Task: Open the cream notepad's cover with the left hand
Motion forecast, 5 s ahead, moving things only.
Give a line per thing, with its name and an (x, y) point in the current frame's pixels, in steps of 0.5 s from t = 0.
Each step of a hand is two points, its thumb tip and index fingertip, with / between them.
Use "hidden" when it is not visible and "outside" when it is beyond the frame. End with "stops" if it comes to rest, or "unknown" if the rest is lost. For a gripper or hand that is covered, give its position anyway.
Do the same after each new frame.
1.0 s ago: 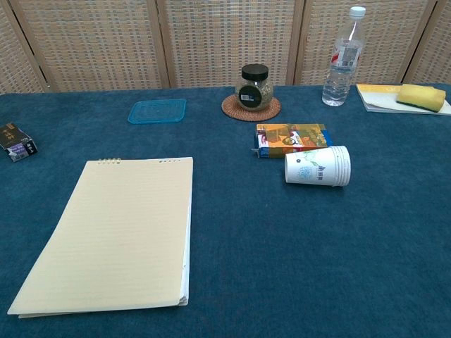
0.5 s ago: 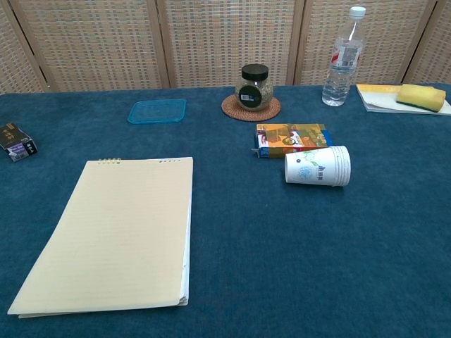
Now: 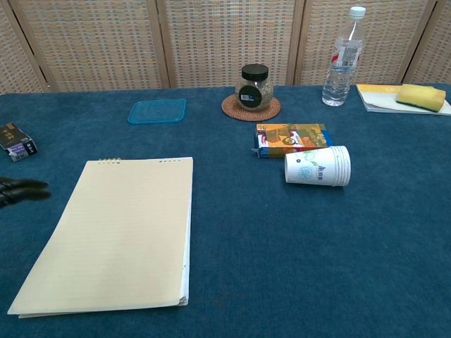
cream spiral notepad: (117, 238) (117, 238) (117, 238) (118, 236) (124, 225) (135, 210) (139, 201) (137, 199) (136, 210) (134, 240) (130, 210)
left five-fingered robot hand: (0, 278)/(51, 194) (36, 316)/(101, 235) (53, 316)/(114, 237) (60, 310)/(114, 232) (67, 287)/(116, 225) (79, 238)/(119, 182) (78, 221)/(116, 166) (84, 203)/(122, 143) (84, 203)/(119, 159) (68, 212)/(90, 200) (79, 122)/(88, 114)

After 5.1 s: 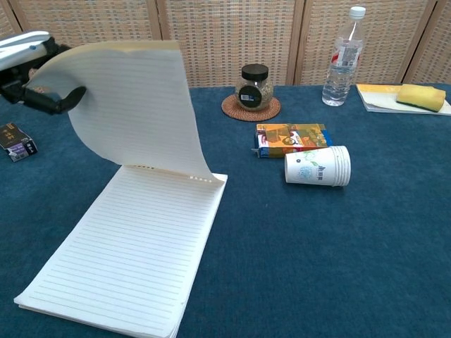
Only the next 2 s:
cream spiral notepad: (128, 196) (146, 182) (145, 183) (144, 207) (141, 212)
left five-fingered robot hand: (85, 89)/(90, 79) (151, 45)/(158, 30) (144, 53)/(155, 11) (79, 9)/(95, 0) outside

